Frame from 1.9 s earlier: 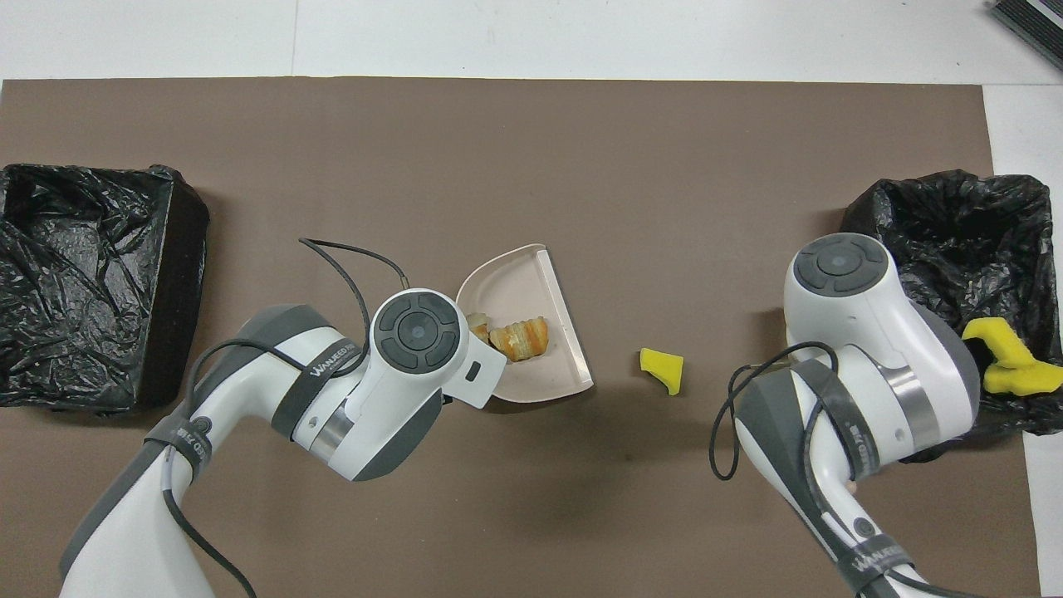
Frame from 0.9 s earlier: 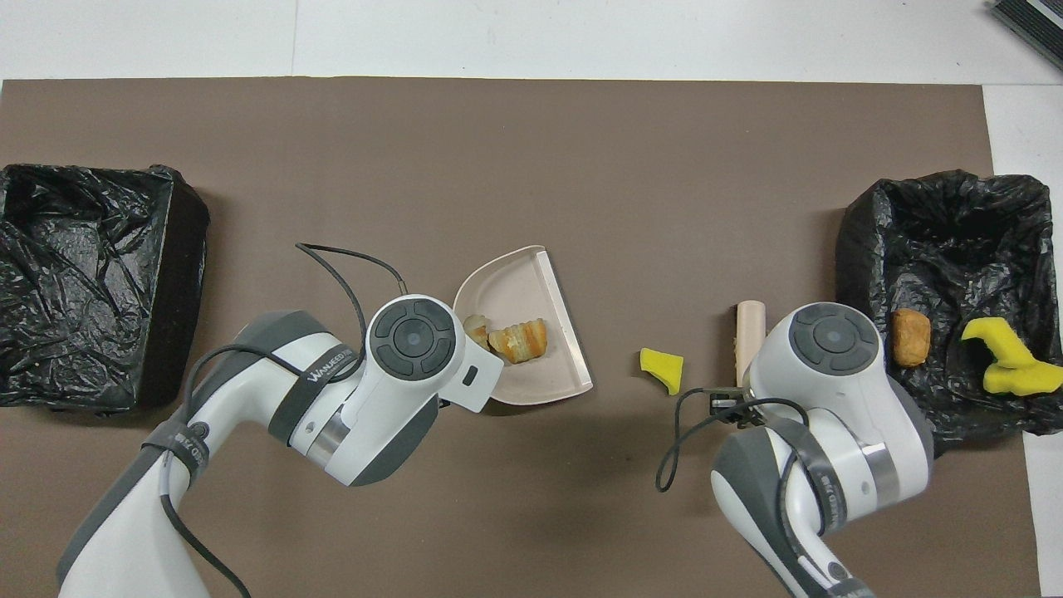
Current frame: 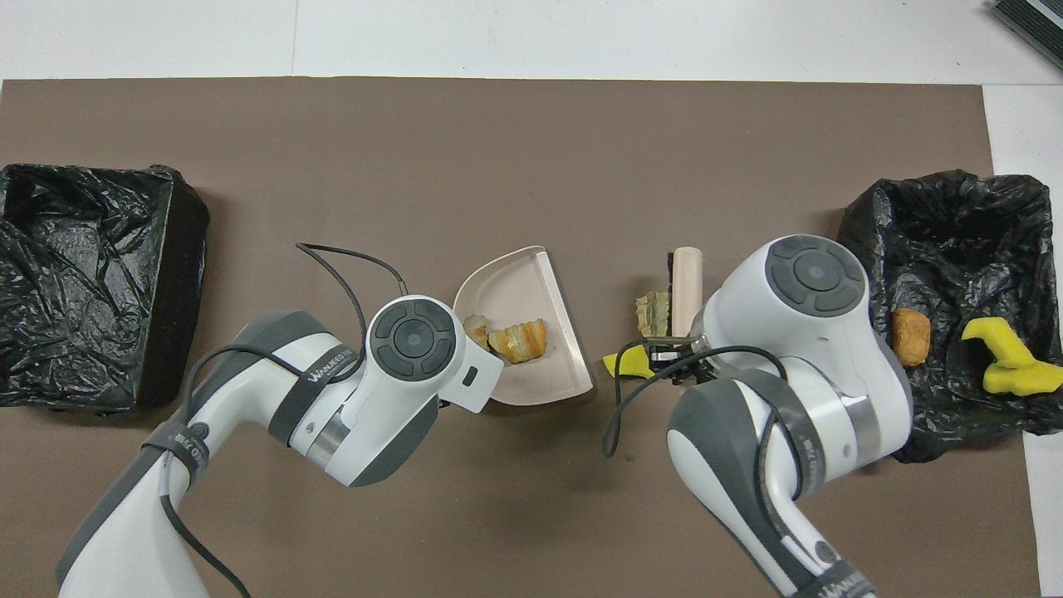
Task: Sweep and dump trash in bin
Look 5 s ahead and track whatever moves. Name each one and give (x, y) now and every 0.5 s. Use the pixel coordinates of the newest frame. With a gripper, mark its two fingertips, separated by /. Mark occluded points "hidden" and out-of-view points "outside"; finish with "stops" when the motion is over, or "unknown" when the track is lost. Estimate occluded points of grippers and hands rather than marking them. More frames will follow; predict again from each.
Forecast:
beige dustpan: (508, 329) (490, 341) (477, 352) (475, 355) stops
beige hand brush: (684, 346) (688, 380) (673, 402) (595, 398) (553, 417) (618, 411) (641, 371) (595, 371) (557, 399) (584, 392) (602, 397)
small yellow sponge piece: (628, 362) (628, 362) (619, 359) (563, 351) (515, 352) (544, 370) stops
long striped bread piece: (518, 341) (503, 352) (492, 362) (493, 365) (484, 364) stops
rounded striped bread piece: (654, 314) (651, 314) (636, 312) (571, 307) (520, 301) (517, 301) (517, 301) (515, 301) (503, 301) (498, 301) (492, 299)
robot's left gripper: (430, 368)/(424, 348) (408, 374)/(404, 354) (397, 383)/(393, 361) stops
robot's right gripper: (695, 378)/(677, 377) (739, 423)/(721, 419) (676, 427)/(659, 423) (602, 423)/(586, 422) (560, 443)/(545, 447) (642, 446)/(627, 453) (666, 395)/(651, 403) (612, 390)/(598, 398) (568, 432)/(553, 439) (580, 422)/(565, 429) (638, 408)/(621, 411)

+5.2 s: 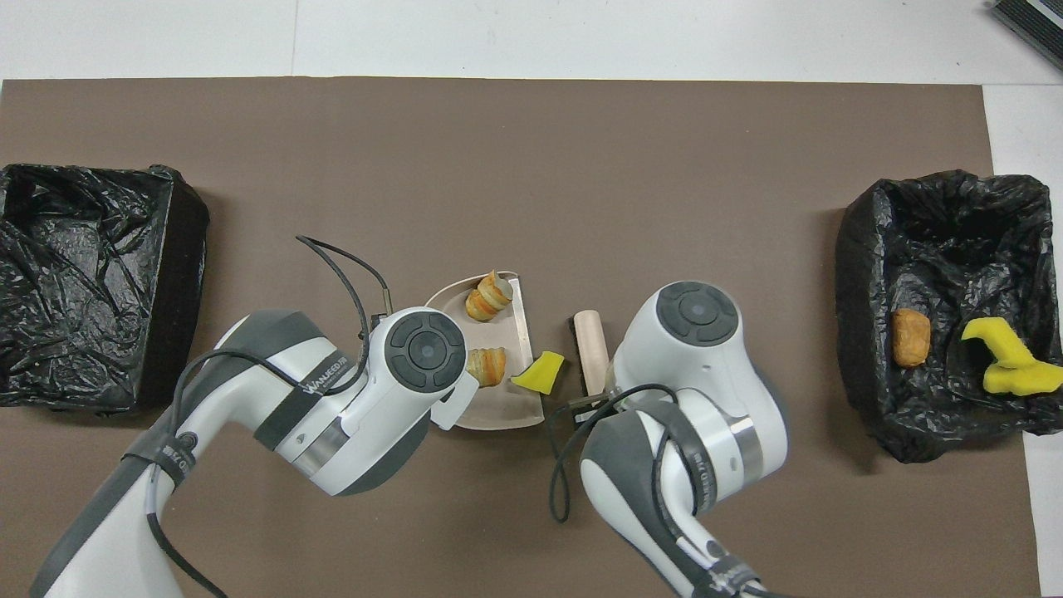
beige dustpan: (463, 354) (460, 352) (455, 352) (369, 325) (182, 289) (29, 273) (9, 284) (0, 291) (0, 294) hidden (86, 277)
beige hand brush: (601, 404) (533, 422) (586, 406) (598, 402) (586, 421) (530, 481) (520, 493) stops
small yellow sponge piece: (538, 374) (494, 397) (504, 395) (419, 374) (235, 347) (71, 330) (21, 344) (11, 353) (30, 361) (40, 369) (42, 370)
long striped bread piece: (478, 365) (475, 367) (473, 367) (387, 341) (202, 309) (35, 294) hidden hidden (32, 319) (57, 323) hidden
small striped bread piece: hidden hidden hidden (341, 324) (191, 296) hidden hidden hidden hidden (66, 249) hidden
rounded striped bread piece: (488, 297) (487, 296) (485, 296) (410, 266) (239, 226) (47, 202) (14, 218) (8, 229) (41, 240) (97, 250) hidden
robot's left gripper: (382, 379)/(379, 358) (379, 377)/(376, 356) (378, 377)/(375, 356) (297, 343)/(295, 321) (72, 305)/(70, 280) outside outside outside outside outside outside
robot's right gripper: (616, 431)/(600, 434) (543, 454)/(526, 455) (595, 429)/(579, 430) (615, 427)/(597, 427) (602, 452)/(583, 452) (535, 511)/(517, 511) (546, 505)/(500, 505) (626, 400)/(557, 398) (728, 327)/(655, 319) (855, 293)/(778, 296) (981, 291)/(892, 291)

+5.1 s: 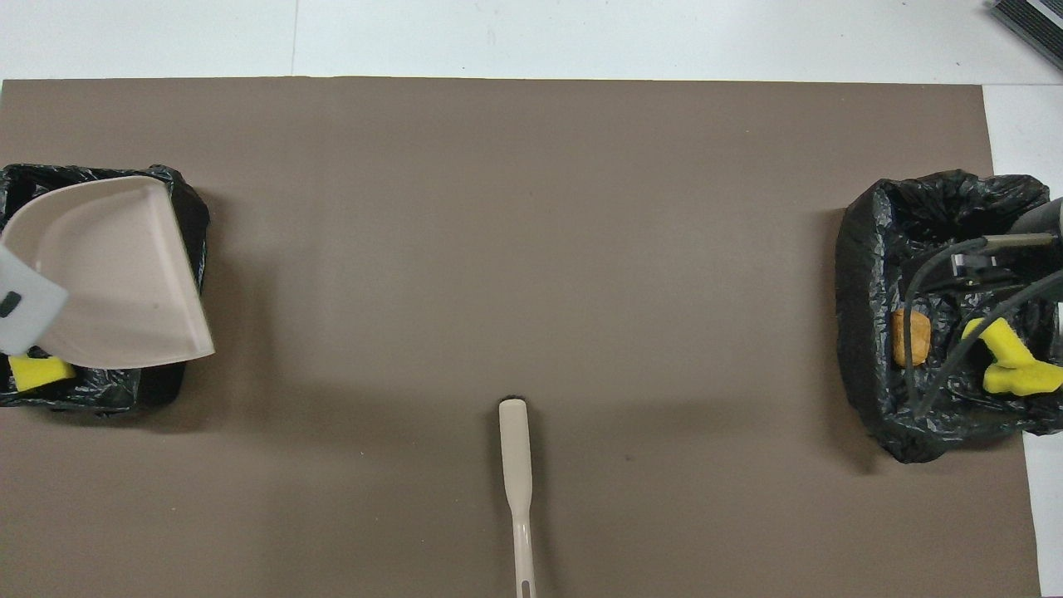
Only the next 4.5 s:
beige dustpan: (86, 277) (314, 244) (453, 218) (471, 215) (489, 227) (499, 233) stops
robot's left gripper: outside (229, 324)/(211, 304) (423, 300)/(402, 290) (469, 283)/(448, 279) (500, 290)/(480, 289) (503, 288)/(473, 286) (469, 248)/(404, 241) (248, 228)/(163, 216) (94, 303)/outside (49, 275)/outside

